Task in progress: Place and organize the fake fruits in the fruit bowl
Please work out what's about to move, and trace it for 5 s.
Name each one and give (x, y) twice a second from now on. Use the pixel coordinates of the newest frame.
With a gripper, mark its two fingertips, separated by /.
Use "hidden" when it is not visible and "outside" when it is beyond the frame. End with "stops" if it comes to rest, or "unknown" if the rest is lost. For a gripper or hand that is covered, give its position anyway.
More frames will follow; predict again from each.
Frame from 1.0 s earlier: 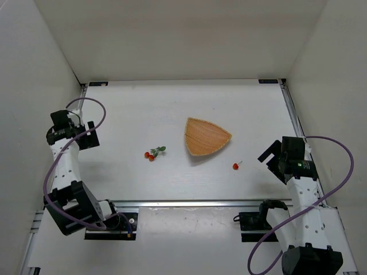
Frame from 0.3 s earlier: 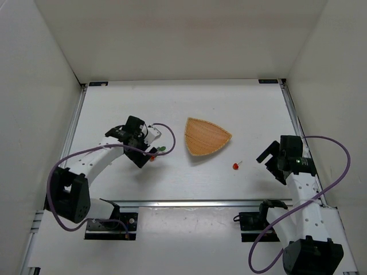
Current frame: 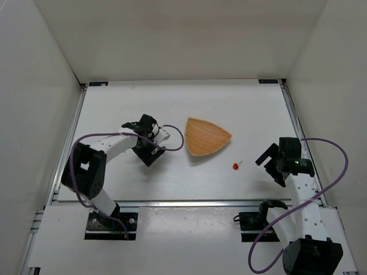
cherry cluster with green leaves: (154, 153) (154, 153) (157, 147) (196, 116) hidden (207, 137) stops
single red cherry with stem: (236, 166) (236, 166) (236, 166) (236, 166) (236, 166) (236, 166) (240, 160) (217, 142) (215, 140) stops
robot's left gripper: (138, 153)/(150, 165) (147, 152)/(155, 161) (151, 149)/(154, 153) (193, 120)/(196, 125) (199, 134)/(205, 147) (163, 105)/(177, 117) (140, 115)/(155, 125) (123, 120)/(140, 127) (114, 120)/(131, 125) (95, 126)/(114, 127) (83, 127)/(104, 126)
robot's right gripper: (259, 164)/(275, 179) (259, 165)/(275, 179) (258, 165)/(274, 179) (246, 165)/(262, 177) (235, 163)/(247, 172) (233, 165)/(240, 169) (239, 163)/(242, 165) (213, 135)/(220, 137) (221, 123)/(241, 130) (266, 145)/(284, 159) (264, 146)/(283, 159)

